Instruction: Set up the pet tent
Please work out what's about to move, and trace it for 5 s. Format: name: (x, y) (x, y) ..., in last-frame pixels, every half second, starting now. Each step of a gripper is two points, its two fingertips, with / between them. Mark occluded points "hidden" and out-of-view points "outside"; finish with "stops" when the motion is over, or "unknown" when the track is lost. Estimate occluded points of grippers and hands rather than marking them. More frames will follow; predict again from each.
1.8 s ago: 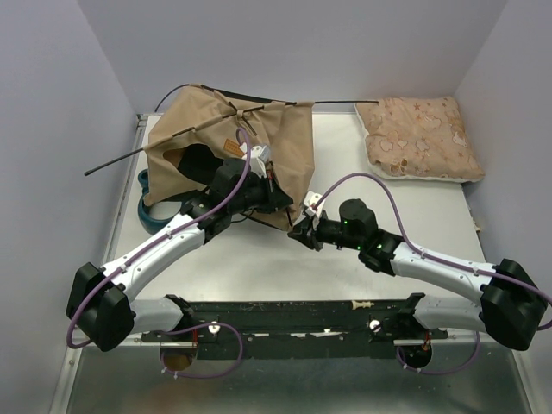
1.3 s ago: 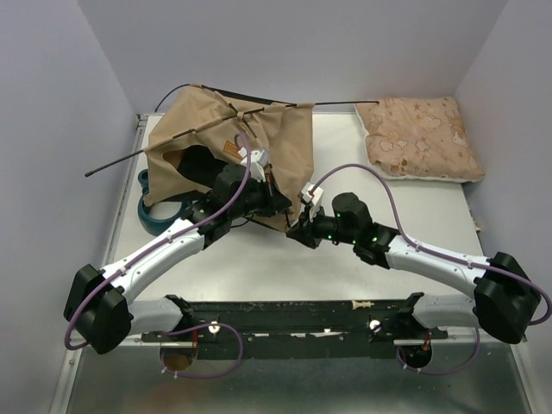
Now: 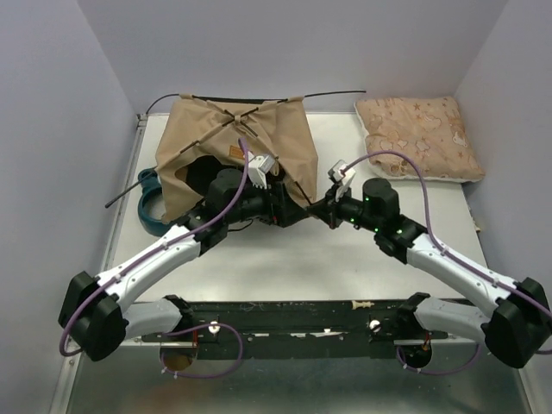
tan fabric pet tent with black poles: (236, 157) (272, 197) (287, 203) (302, 206) (307, 208) (311, 208) (316, 209) (317, 209) (319, 210) (324, 204) (328, 198)
robot's left gripper: (291, 208)/(308, 215) (283, 171)/(288, 201) (202, 148)/(210, 170) (193, 164)/(196, 185) (207, 178)/(207, 178) (210, 179)/(210, 179) (215, 177)/(215, 177) (216, 175)/(216, 175) (223, 175)/(223, 175) (242, 174)/(242, 174) (245, 178)/(245, 190)
robot's right gripper: (310, 206)/(310, 206) (350, 224)/(350, 224) (379, 219)/(379, 219) (401, 213)/(401, 213) (399, 216)/(400, 214) (397, 217)/(403, 198) (393, 207)/(401, 183) (353, 211)/(355, 193) (337, 210)/(337, 208) (319, 200)/(319, 197) (317, 193)/(317, 193)

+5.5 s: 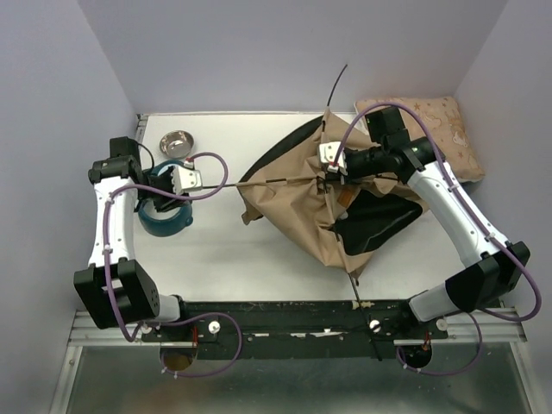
tan fabric pet tent with black poles: (333, 191) (325, 196) (305, 176) (248, 155) (266, 160) (302, 170) (322, 172) (324, 168) (329, 162) stops
robot's left gripper: (187, 193)/(188, 202) (187, 234)/(187, 234) (179, 252)/(179, 252) (179, 265)/(179, 265) (177, 239)/(177, 239) (211, 238)/(211, 238) (224, 234)/(224, 234) (233, 229)/(233, 229) (249, 224)/(249, 224) (263, 212)/(263, 212) (227, 214)/(231, 224)
robot's right gripper: (324, 177)/(324, 177) (309, 166)/(309, 166) (300, 167)/(300, 167) (250, 148)/(242, 128) (340, 141)/(343, 107) (304, 201)/(303, 170) (287, 195)/(283, 171) (281, 187)/(279, 181) (284, 187)/(283, 185) (278, 188)/(278, 188) (284, 195)/(284, 195)

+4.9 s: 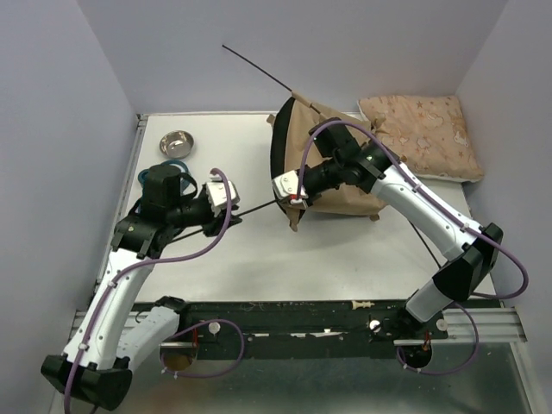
tan fabric pet tent with black poles: (332, 161) (336, 157) (340, 152) (343, 146) (345, 144) (339, 151) (336, 154) (340, 151) (357, 136) (378, 116) (382, 113)
robot's left gripper: (240, 206)/(244, 218) (213, 237)/(213, 237) (233, 233)/(233, 233) (274, 214)/(274, 214) (291, 210)/(291, 210) (248, 212)/(251, 219) (242, 233)/(246, 245) (254, 242)/(254, 242) (271, 232)/(271, 232) (297, 196)/(297, 196) (298, 194)/(298, 194)
robot's right gripper: (280, 198)/(280, 198) (289, 196)/(289, 196) (293, 195)/(292, 194) (289, 197)/(288, 195) (291, 197)/(291, 197) (287, 216)/(287, 216) (288, 217)/(288, 217) (292, 216)/(291, 216) (297, 214)/(296, 212) (290, 229)/(287, 222) (314, 192)/(308, 171)

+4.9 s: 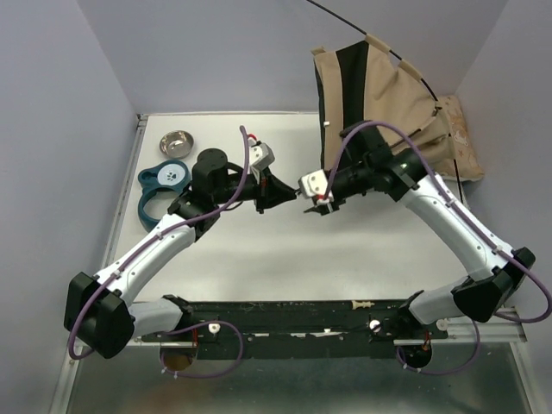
robot's left gripper: (297, 195)/(297, 195) (304, 195)/(304, 195) (312, 190)/(312, 190) (276, 195)/(288, 223) (329, 180)/(340, 202) (344, 182)/(351, 196) (350, 176)/(355, 184) (348, 187)/(348, 187) (337, 188)/(337, 188) (333, 190)/(333, 190) (332, 190)/(332, 190)
robot's right gripper: (305, 212)/(298, 194) (316, 191)/(311, 177) (313, 188)/(313, 188) (312, 186)/(312, 186) (310, 180)/(310, 180) (310, 180)/(310, 180) (310, 181)/(310, 181) (319, 182)/(319, 182) (342, 187)/(342, 187) (349, 187)/(349, 187) (349, 188)/(349, 188)

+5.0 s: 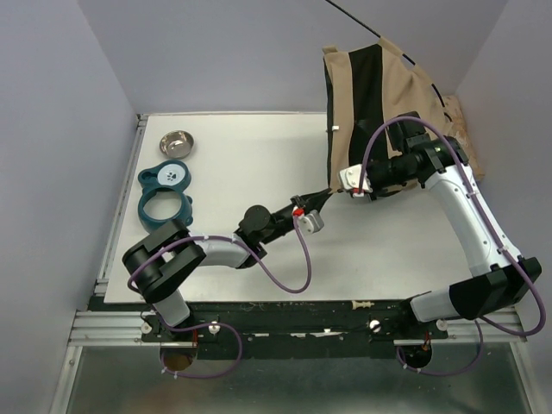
robot's right gripper: (349, 188)/(349, 188) (351, 187)/(351, 187) (350, 184)/(350, 184) (350, 187)/(350, 187) (349, 189)/(349, 189) (346, 189)/(346, 189) (357, 192)/(354, 180) (363, 185)/(362, 172) (362, 184)/(360, 169) (361, 178)/(361, 178) (359, 177)/(359, 177)

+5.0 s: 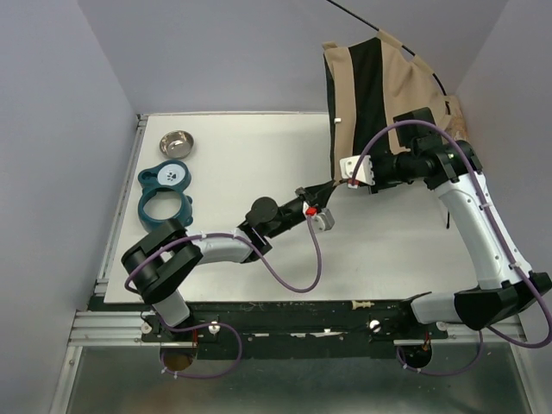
tan fabric pet tent with black poles: (386, 110) (383, 111) (382, 111) (382, 111) (382, 111) (382, 111) (381, 113) (377, 115) (374, 116) (365, 124) (336, 157)
robot's left gripper: (338, 185)/(338, 185) (334, 191)/(334, 191) (339, 183)/(343, 194) (315, 186)/(318, 198) (325, 187)/(327, 197) (327, 191)/(327, 191) (327, 196)/(327, 196) (327, 193)/(327, 194) (337, 198)/(337, 216) (277, 183)/(289, 201) (249, 182)/(263, 195)
robot's right gripper: (359, 178)/(359, 178) (355, 183)/(355, 183) (350, 184)/(350, 184) (350, 184)/(350, 184) (350, 184)/(350, 184) (350, 183)/(350, 183) (350, 186)/(350, 186) (346, 187)/(346, 187) (337, 185)/(337, 185) (329, 186)/(329, 186) (304, 220)/(296, 193)

